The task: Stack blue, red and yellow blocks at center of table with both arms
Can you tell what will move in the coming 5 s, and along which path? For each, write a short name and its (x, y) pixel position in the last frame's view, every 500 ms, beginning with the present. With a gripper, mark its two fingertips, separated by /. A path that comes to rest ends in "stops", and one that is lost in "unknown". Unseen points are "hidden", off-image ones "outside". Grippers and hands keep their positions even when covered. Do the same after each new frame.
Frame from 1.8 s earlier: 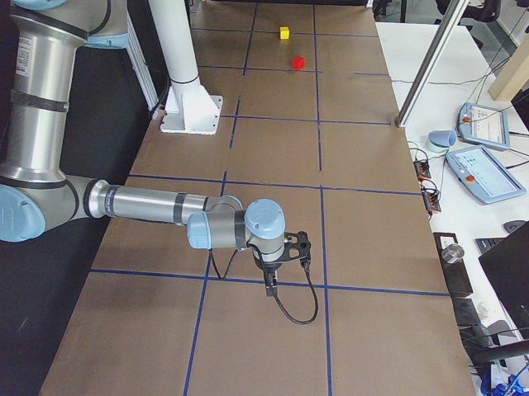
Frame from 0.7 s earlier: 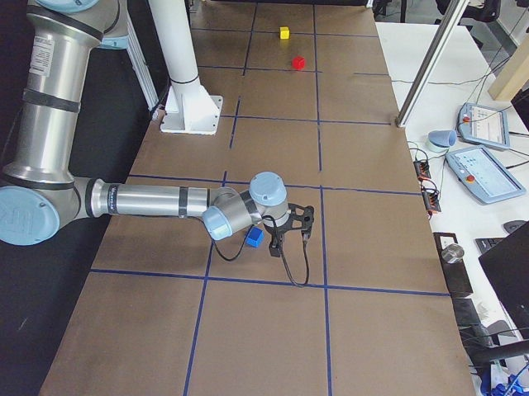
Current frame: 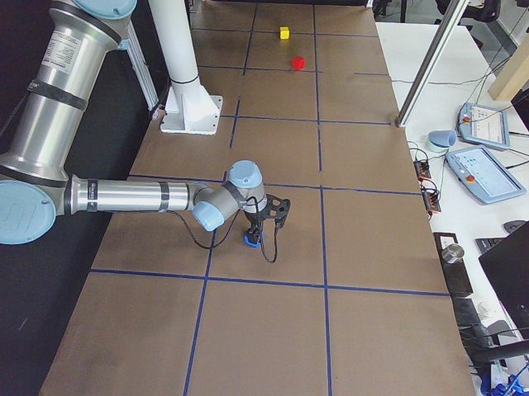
blue block: (255, 238) (255, 238) (255, 238) (255, 238) (255, 238) (264, 215) (278, 179) (292, 135) (294, 120) (295, 112) (294, 112)
robot's right gripper: (268, 219)/(259, 241) (261, 222)/(253, 243) (256, 226)/(248, 247) (255, 225)/(249, 245) (260, 233)/(256, 247) (263, 221)/(259, 233) (280, 180)/(279, 192) (296, 132)/(298, 141) (302, 112)/(303, 120) (297, 110)/(298, 117) (296, 111)/(296, 119)

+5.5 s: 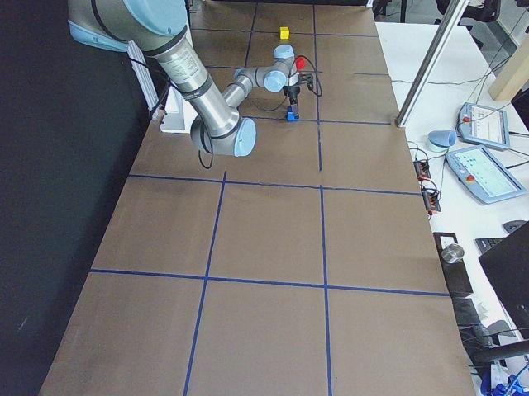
robot's left gripper: outside outside outside/(288, 0) outside/(288, 0) outside outside outside/(303, 2) (304, 15)/(299, 21) (302, 37)/(293, 43) (301, 51)/(292, 58) (301, 57)/(293, 64)
robot's right gripper: (296, 107)/(297, 118) (311, 101)/(314, 114) (336, 131)/(342, 146) (342, 190)/(354, 210) (304, 244)/(312, 271) (282, 260)/(284, 290) stops

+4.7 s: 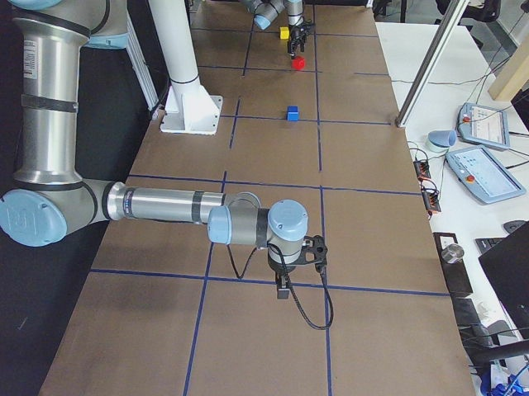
red block: (298, 63) (298, 63) (298, 63) (298, 63) (301, 72) (297, 84) (294, 96) (291, 105) stops
robot's left gripper: (301, 53)/(293, 60) (301, 59)/(293, 66) (299, 64)/(292, 69) (299, 65)/(294, 69) (298, 75)/(297, 79) (290, 89)/(289, 95) (284, 102)/(284, 109) (286, 105)/(287, 113) stops

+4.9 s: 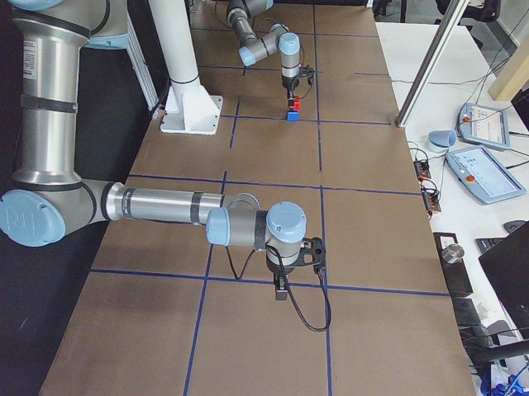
robot's left gripper: (290, 104)/(290, 111) (290, 104)/(290, 111) (290, 103)/(289, 111) (294, 94)/(293, 106) (302, 63)/(299, 74) (300, 32)/(297, 40) (287, 22)/(286, 29) (283, 25)/(283, 31) (281, 26)/(283, 32) (283, 28)/(284, 34) (285, 31)/(285, 36)

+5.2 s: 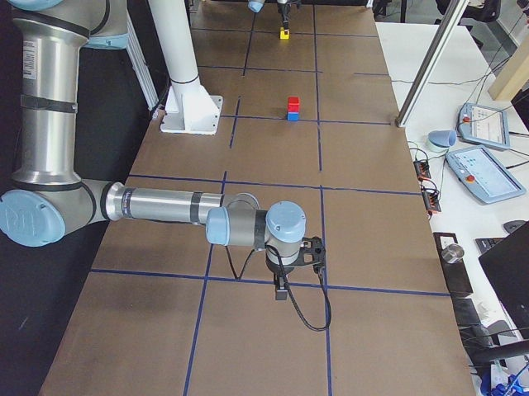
yellow block: (284, 33) (290, 35) (296, 41) (302, 52) (299, 68) (296, 85) (295, 92) stops
robot's left gripper: (285, 32)/(285, 36) (289, 33)/(289, 37) (298, 38)/(298, 42) (304, 50)/(303, 56) (297, 69)/(297, 76) (296, 85)/(297, 92) (294, 90)/(295, 97) (294, 91)/(295, 98) (295, 92)/(295, 99) (295, 91)/(296, 99) (296, 86)/(297, 98)

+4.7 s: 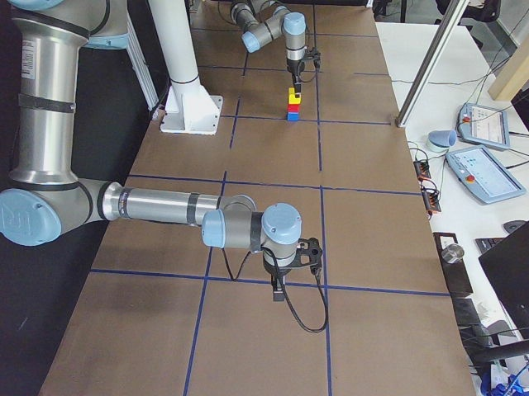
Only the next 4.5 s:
robot's left gripper: (295, 91)/(296, 99) (298, 83)/(300, 94) (305, 61)/(304, 72) (314, 29)/(309, 38) (306, 1)/(302, 9) outside/(288, 3) stops

